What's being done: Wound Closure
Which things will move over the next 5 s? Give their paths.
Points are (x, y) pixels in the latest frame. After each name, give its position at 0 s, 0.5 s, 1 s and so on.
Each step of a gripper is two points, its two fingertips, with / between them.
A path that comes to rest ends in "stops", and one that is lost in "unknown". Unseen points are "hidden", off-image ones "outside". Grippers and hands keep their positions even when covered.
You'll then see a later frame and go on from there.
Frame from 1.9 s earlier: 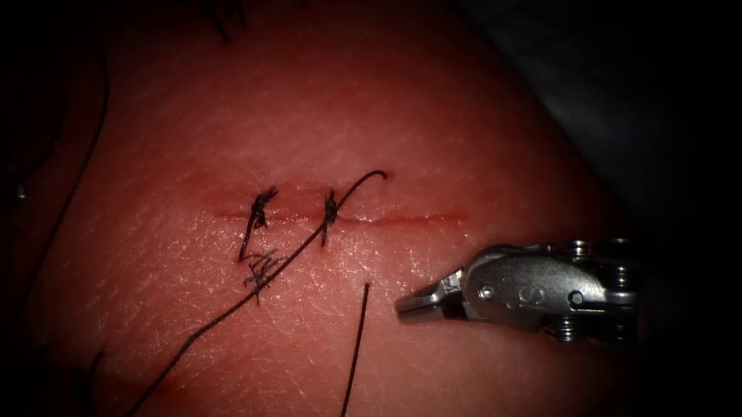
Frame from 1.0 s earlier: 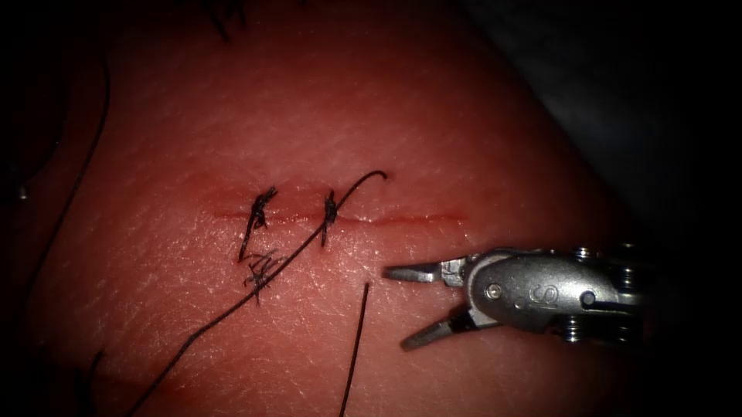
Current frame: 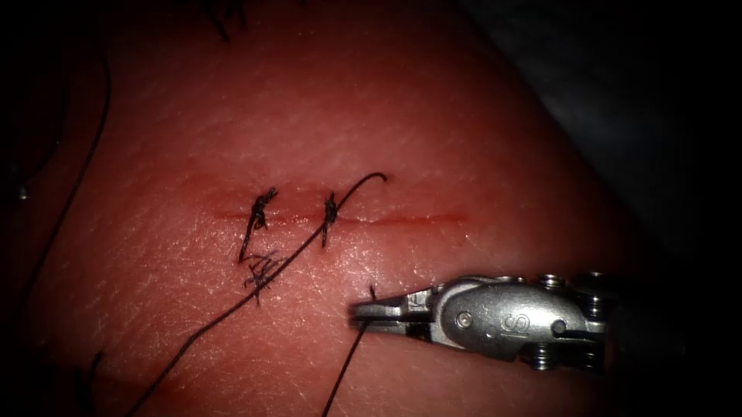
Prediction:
black suture thread: (249, 295) (256, 285) (262, 275) (269, 265) (277, 254) (285, 243) stops
right gripper: (350, 310)/(351, 321) outside outside outside outside outside outside (627, 285)/(635, 392) (464, 208)/(465, 293) (390, 247)/(392, 327) (354, 266)/(358, 320)

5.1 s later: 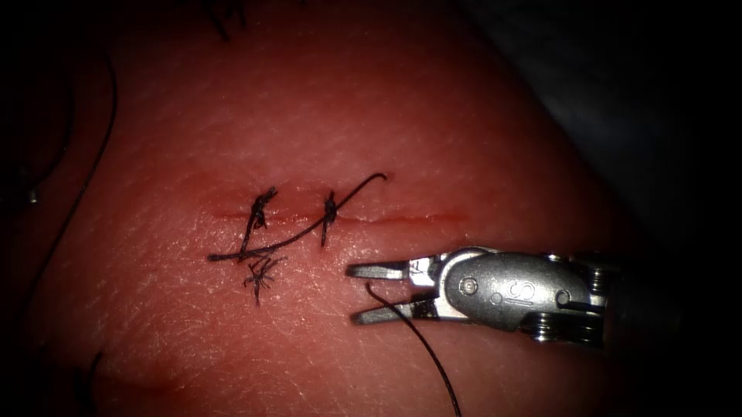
black suture thread: (285, 243) (285, 243) (288, 241) (347, 292) (362, 307) (362, 307) stops
left gripper: (27, 174)/(36, 197) (27, 174)/(36, 197) (27, 174)/(36, 198) (29, 175)/(38, 199) (29, 175)/(38, 199) (29, 175)/(38, 199) (29, 175)/(39, 199) (31, 176)/(41, 201) (36, 184)/(46, 211) stops
right gripper: (347, 270)/(351, 319) (350, 291)/(352, 305) (342, 335)/(343, 349) (339, 400)/(341, 403) outside outside (428, 363)/(424, 404) (494, 256)/(482, 334) (434, 185)/(406, 245) (398, 148)/(365, 193) (381, 141)/(348, 179)

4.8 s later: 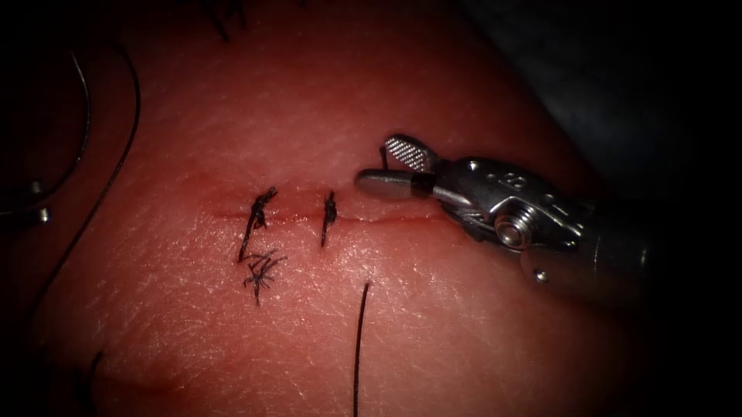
black suture thread: (363, 301) (363, 301) (363, 300) (364, 296) (367, 291) stops
curved metal suture needle: (74, 166) (74, 166) (78, 167) (83, 169) (90, 171) (99, 170) (99, 170) (109, 168) (144, 145) (163, 109) (154, 89)
left gripper: (39, 186)/(50, 214) (41, 185)/(51, 213) (46, 189)/(55, 216) (52, 192)/(61, 219) (59, 195)/(68, 222) (69, 197)/(77, 224) (69, 197)/(78, 224) (82, 195)/(90, 221) (129, 159)/(136, 186) (160, 127)/(163, 156) (168, 120)/(164, 147)
right gripper: (387, 140)/(355, 178) (372, 142)/(339, 180) (366, 138)/(353, 153) (371, 114)/(366, 122) (381, 82)/(377, 90) (395, 70)/(387, 83) (446, 83)/(420, 122) (512, 110)/(482, 167) (529, 155)/(504, 223) (527, 181)/(502, 252) (532, 189)/(507, 261)

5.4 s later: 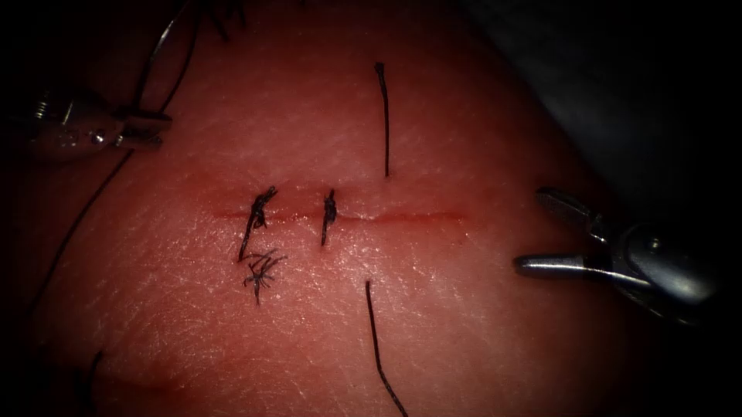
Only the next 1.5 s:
curved metal suture needle: (143, 76) (127, 101) (112, 126) (96, 151)
left gripper: (172, 119)/(161, 142) (140, 125)/(115, 157) (108, 130)/(69, 171) (77, 136)/(23, 185)
right gripper: (537, 192)/(514, 265) (528, 203)/(505, 275) (520, 213)/(497, 285) (511, 224)/(488, 294)

